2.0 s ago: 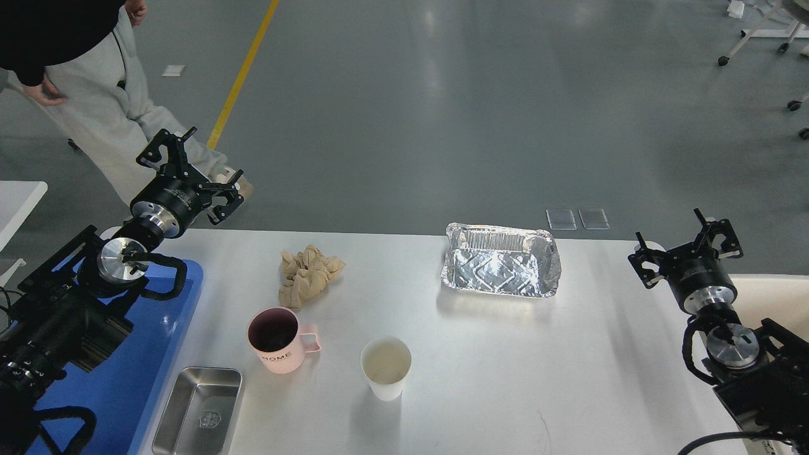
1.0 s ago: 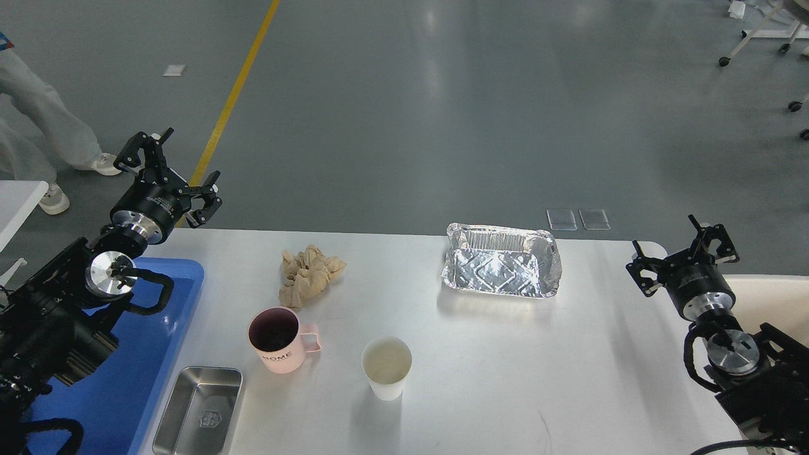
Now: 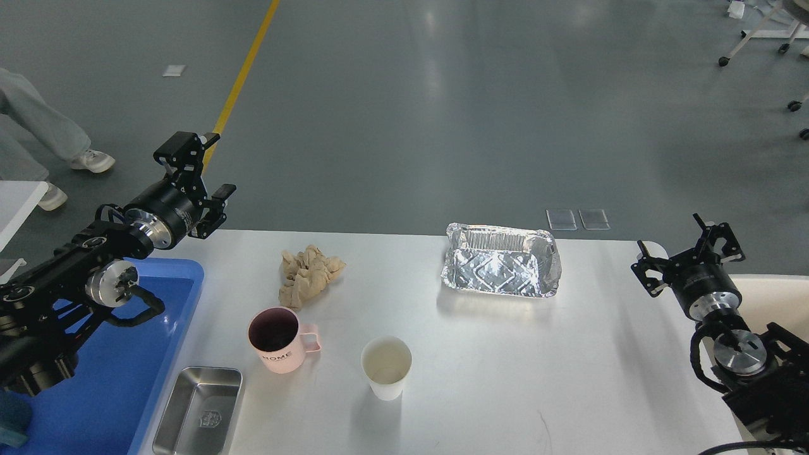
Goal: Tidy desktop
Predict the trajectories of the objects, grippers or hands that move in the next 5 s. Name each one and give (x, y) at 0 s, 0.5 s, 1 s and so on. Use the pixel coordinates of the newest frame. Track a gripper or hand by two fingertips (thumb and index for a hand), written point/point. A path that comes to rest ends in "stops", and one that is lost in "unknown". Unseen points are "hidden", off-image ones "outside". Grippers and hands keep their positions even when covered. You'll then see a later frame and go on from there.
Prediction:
pink mug: (279, 340) (279, 340) (279, 340) (279, 340) (279, 340) (279, 340) (279, 340) (282, 339) (287, 339) (277, 382) (268, 420)
robot's left gripper: (219, 140)/(231, 186) (203, 174)/(197, 218) (152, 225)/(122, 261) (38, 245)/outside (76, 250)/(26, 273) (176, 292)/(137, 310) (231, 293)/(197, 309) (269, 313)/(244, 322) (267, 319)/(262, 321) (261, 330)/(261, 330) (258, 331)/(258, 331)
robot's right gripper: (691, 214)/(641, 238) (683, 217)/(635, 243) (675, 223)/(630, 252) (667, 227)/(624, 257) (667, 228)/(625, 259) (666, 230)/(625, 261) (665, 237)/(624, 269) stops

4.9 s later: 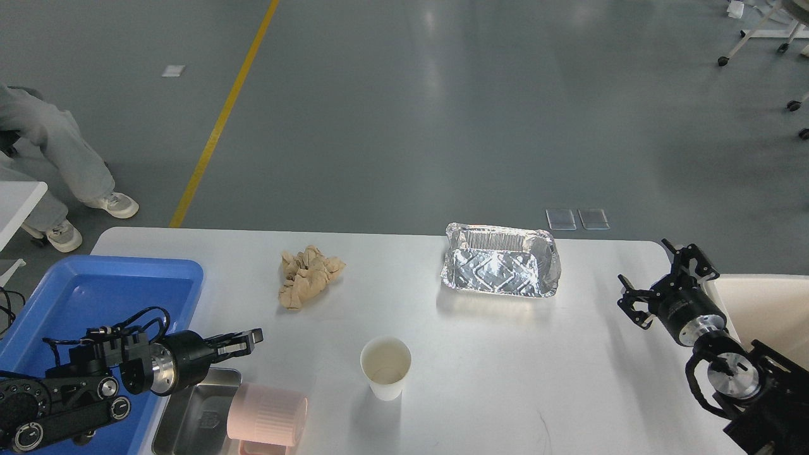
pink mug: (268, 420) (268, 420) (268, 420) (268, 420) (268, 420) (270, 406) (268, 343) (267, 326) stops
white paper cup: (387, 368) (387, 368) (387, 368) (387, 368) (387, 368) (387, 368) (363, 357) (354, 353) stops
hand on the left: outside outside outside (94, 77)/(101, 97) (215, 300)/(222, 319) (254, 358)/(267, 373) (275, 306)/(272, 318) (273, 179)/(275, 194) (216, 92)/(221, 99) (121, 67)/(125, 74) (25, 45)/(28, 52)
hand on the right: outside (30, 105)/(44, 111) (30, 59)/(45, 68) (162, 33)/(172, 42) (283, 59)/(288, 69) (378, 174)/(391, 194) (358, 307)/(353, 340) (348, 197)/(346, 221) (271, 71)/(272, 87) (209, 34)/(212, 46) outside
robot's left gripper: (260, 331)/(260, 331) (272, 295)/(249, 299) (160, 222)/(131, 251) outside outside outside outside outside (54, 215)/(34, 270) (85, 228)/(60, 281) (165, 243)/(130, 289)
robot's right gripper: (660, 239)/(621, 271) (659, 238)/(620, 270) (656, 236)/(617, 268) (650, 234)/(611, 266) (640, 235)/(601, 267) (635, 235)/(596, 267) (633, 235)/(595, 267) (632, 236)/(594, 268) (625, 238)/(587, 271) (615, 239)/(578, 272) (611, 242)/(574, 274)

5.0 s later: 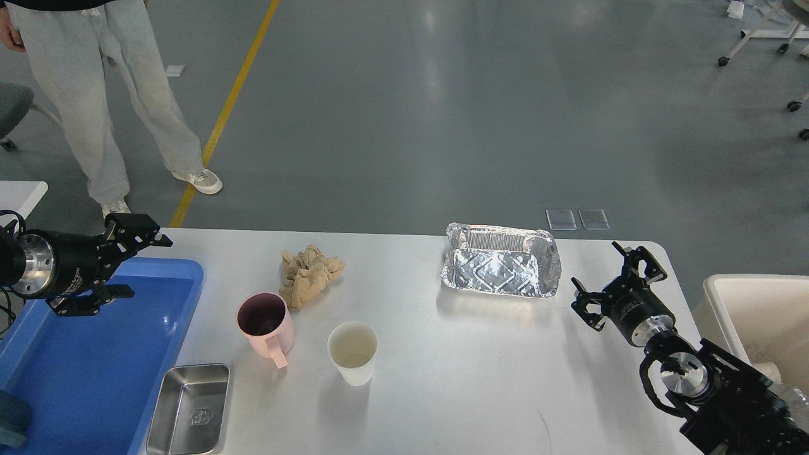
pink mug: (267, 326) (267, 326) (267, 326) (267, 326) (267, 326) (267, 326) (267, 326) (267, 327) (272, 332) (265, 283) (198, 233)
hand on the right: outside outside outside outside outside outside outside outside (110, 9)/(119, 19) (34, 21)/(40, 35) outside
robot's left gripper: (166, 244)/(131, 289) (216, 273)/(172, 306) (249, 285)/(199, 303) (267, 287)/(217, 297) (250, 298)/(201, 304) (248, 308)/(204, 313) (266, 310)/(229, 313) (246, 329)/(238, 330) (246, 331)/(246, 331) (244, 280)/(244, 280) (169, 232)/(169, 232)

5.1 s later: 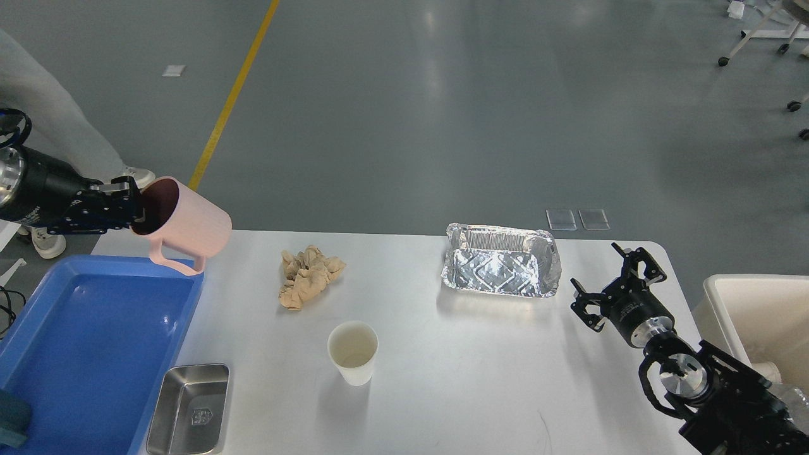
pink mug: (181, 222) (82, 256) (56, 350) (53, 402) (67, 414) stops
robot's left gripper: (150, 222)/(150, 222) (40, 269)/(40, 269) (9, 366)/(9, 366) (21, 421)/(21, 421) (42, 413)/(15, 429) (60, 374)/(9, 404) (84, 304)/(44, 338) (51, 287)/(10, 322) outside outside (107, 319)/(64, 348)
robot's right gripper: (610, 242)/(573, 275) (609, 237)/(572, 270) (609, 237)/(573, 271) (606, 240)/(572, 275) (606, 243)/(572, 277) (602, 241)/(568, 276) (595, 241)/(562, 275) stops

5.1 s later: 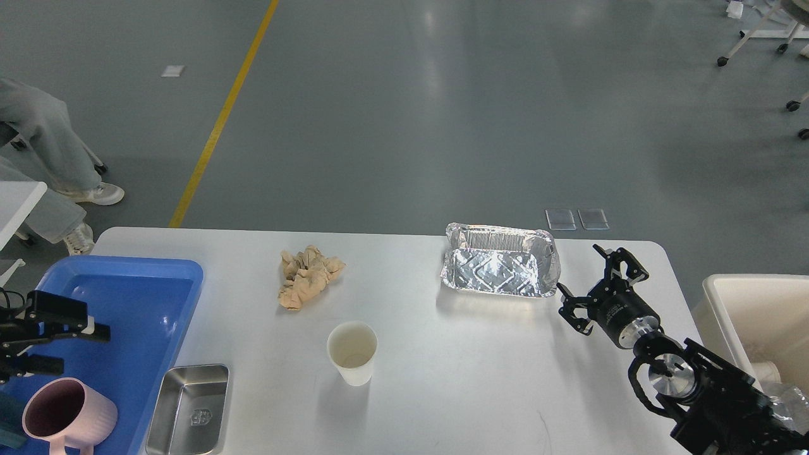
small steel tray: (190, 409) (190, 409) (190, 409) (190, 409) (190, 409) (189, 409) (188, 407) (197, 383) (207, 314) (145, 217) (69, 223)
robot's left gripper: (111, 342)/(67, 372) (142, 351)/(100, 378) (168, 368)/(130, 389) (169, 385)/(137, 401) (166, 402)/(150, 410) (158, 416)/(148, 421) (156, 421)/(156, 421) (167, 409)/(167, 409) (174, 326)/(174, 326) (100, 231)/(100, 231) (29, 253)/(29, 253)

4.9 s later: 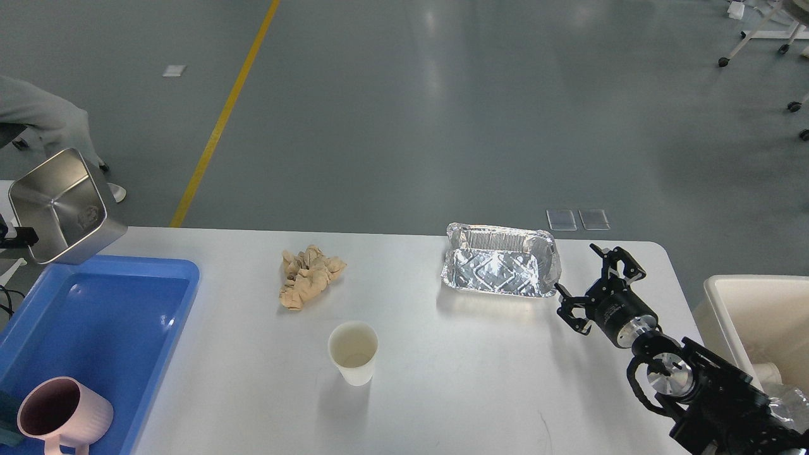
small steel tray: (66, 207) (81, 275) (92, 302) (109, 321) stops
robot's left gripper: (34, 235)/(34, 235) (55, 308)/(55, 308) (73, 332)/(73, 332) (88, 320)/(75, 345) (63, 243)/(62, 293) (58, 107)/(83, 161) (99, 46)/(155, 91) (118, 65)/(178, 98) (113, 63)/(171, 100) (107, 79)/(165, 116) (120, 83)/(177, 120)
robot's right gripper: (588, 244)/(557, 279) (593, 247)/(562, 282) (592, 250)/(562, 287) (591, 251)/(561, 288) (596, 246)/(566, 283) (633, 231)/(601, 267) (692, 204)/(651, 239) (731, 165)/(686, 204) (718, 155)/(710, 206) (765, 186)/(800, 215) (724, 203)/(774, 203)

